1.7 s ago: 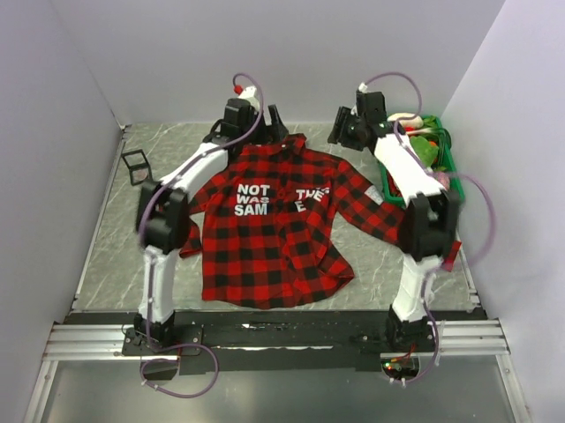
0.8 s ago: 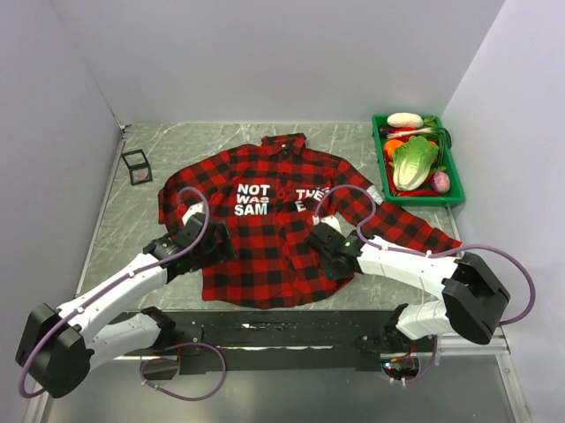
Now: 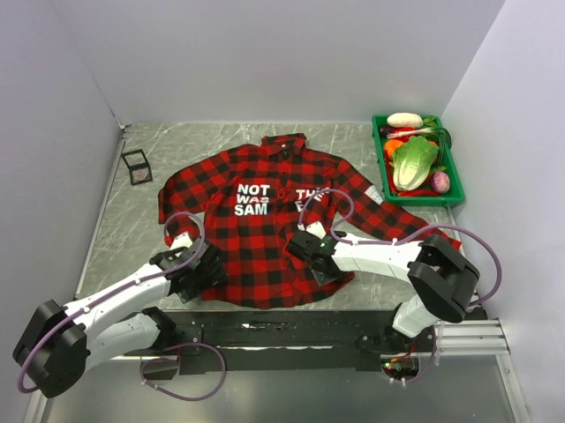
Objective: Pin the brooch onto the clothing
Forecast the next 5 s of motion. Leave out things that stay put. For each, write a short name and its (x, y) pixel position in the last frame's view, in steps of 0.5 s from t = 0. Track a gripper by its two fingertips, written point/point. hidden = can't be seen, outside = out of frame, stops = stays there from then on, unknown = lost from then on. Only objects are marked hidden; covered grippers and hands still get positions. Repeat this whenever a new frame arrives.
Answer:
robot's left gripper: (197, 294)/(222, 278) (208, 290)/(217, 283) (209, 288)/(209, 288) (204, 288)/(204, 288) (201, 277)/(201, 277) (189, 273)/(189, 273) (183, 277)/(183, 277) stops
robot's right gripper: (328, 279)/(338, 274) (330, 277)/(338, 274) (334, 277)/(341, 274) (339, 275)/(339, 275) (351, 259)/(351, 259) (328, 270)/(336, 268) (317, 290)/(329, 282) (329, 285)/(335, 281) (349, 269)/(349, 269) (342, 268)/(352, 266) (318, 280)/(341, 271)

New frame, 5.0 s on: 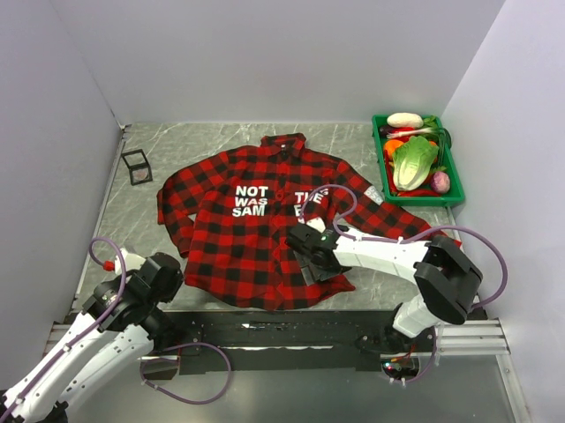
robot's left gripper: (182, 276)/(182, 276) (182, 276)/(182, 276) (181, 276)/(181, 276) (170, 282)/(190, 256) (220, 236)/(245, 222) (242, 250)/(266, 241) (279, 209)/(304, 205) (310, 254)/(332, 262) (302, 277)/(320, 288) (295, 281)/(312, 293) (305, 265)/(324, 281)
robot's right gripper: (317, 280)/(340, 271) (332, 276)/(340, 273) (349, 261)/(352, 261) (347, 263)/(369, 262) (306, 261)/(324, 258) (308, 284)/(326, 282) (346, 226)/(363, 230) (390, 232)/(403, 240) (409, 236)/(420, 245) (422, 240)/(434, 250) (402, 214)/(418, 221)

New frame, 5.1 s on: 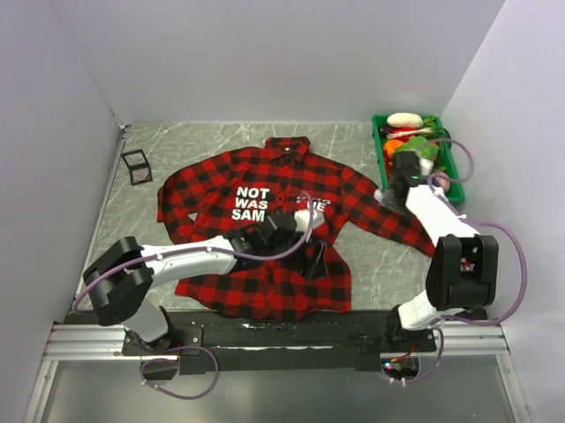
robot's left gripper: (307, 258)/(326, 272) (275, 244)/(298, 250) (264, 235)/(288, 239) (261, 235)/(285, 239) (259, 234)/(283, 238) (256, 234)/(281, 237) (240, 224)/(265, 223) (190, 230)/(211, 213) (167, 242)/(180, 224) (163, 243)/(172, 228) (165, 231)/(169, 226)
robot's right gripper: (391, 208)/(407, 214) (339, 213)/(351, 215) (337, 223)/(347, 225) (338, 225)/(346, 227) (343, 223)/(343, 223) (355, 218)/(355, 218) (346, 213)/(363, 214) (300, 215)/(321, 211) (282, 227)/(300, 222) (282, 232)/(301, 227) (284, 234)/(302, 229)

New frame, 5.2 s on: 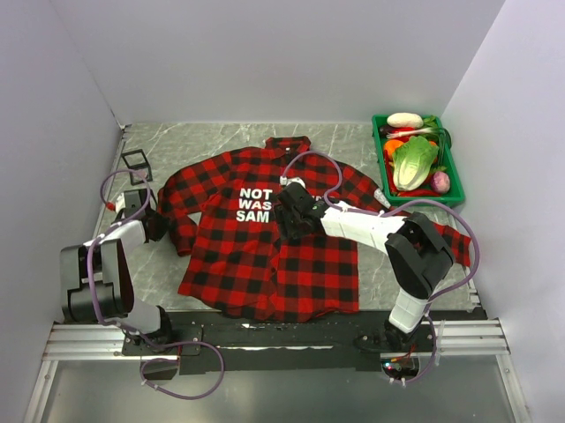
robot's left gripper: (167, 228)/(167, 227) (147, 202)/(147, 202) (133, 208)/(133, 208) (133, 203)/(133, 203) (121, 206)/(145, 201) (133, 213)/(158, 203) (134, 238)/(151, 224) (134, 234)/(143, 225) (131, 228)/(131, 228) (107, 226)/(107, 226) (93, 238)/(106, 218)
robot's right gripper: (284, 235)/(302, 230) (286, 237)/(304, 231) (288, 239)/(306, 234) (290, 241)/(308, 236) (292, 243)/(310, 239) (301, 243)/(319, 240) (300, 246)/(318, 243) (304, 242)/(322, 240) (304, 243)/(323, 240) stops

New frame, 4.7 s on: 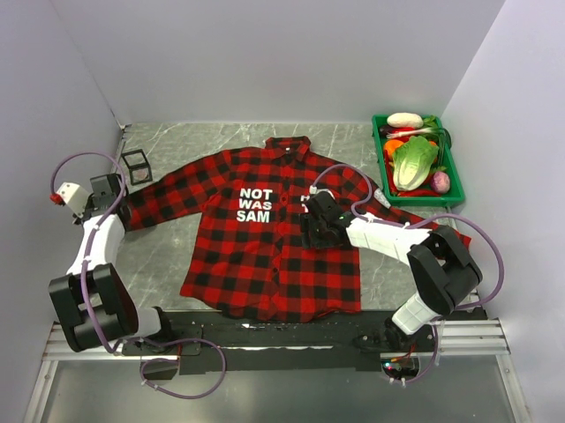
robot's left gripper: (99, 229)/(99, 229) (91, 241)/(108, 215) (110, 227)/(130, 203) (111, 204)/(136, 182) (108, 192)/(136, 173) (119, 188)/(149, 171) (124, 187)/(153, 171) (124, 188)/(153, 172) (139, 194)/(168, 181) (187, 161)/(215, 153) (211, 182)/(235, 175)
robot's right gripper: (306, 245)/(325, 242) (307, 247)/(326, 244) (309, 247)/(328, 245) (313, 247)/(332, 247) (325, 249)/(344, 250) (266, 225)/(286, 221) (246, 246)/(263, 239) (256, 257)/(274, 250) (262, 260)/(281, 251) (281, 208)/(301, 205) (324, 190)/(343, 192)

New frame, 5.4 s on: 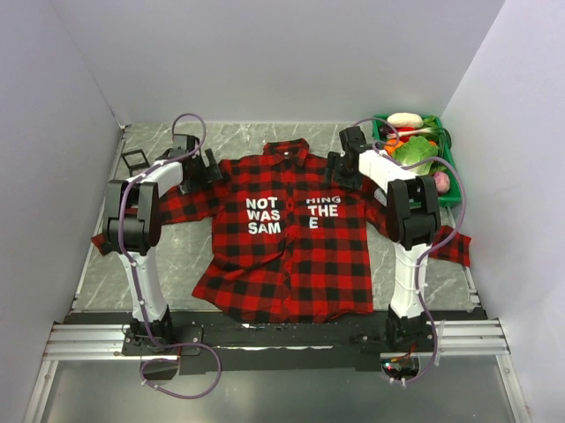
robot's left gripper: (198, 190)/(221, 181) (191, 189)/(214, 179) (147, 164)/(174, 153) (136, 173)/(158, 164) (130, 174)/(152, 165) (117, 169)/(139, 162) (121, 171)/(141, 164) (127, 175)/(146, 168) (129, 168)/(146, 162) (131, 175)/(148, 169) (131, 175)/(148, 169)
robot's right gripper: (327, 187)/(346, 191) (328, 185)/(346, 190) (330, 173)/(348, 177) (332, 167)/(349, 171) stops

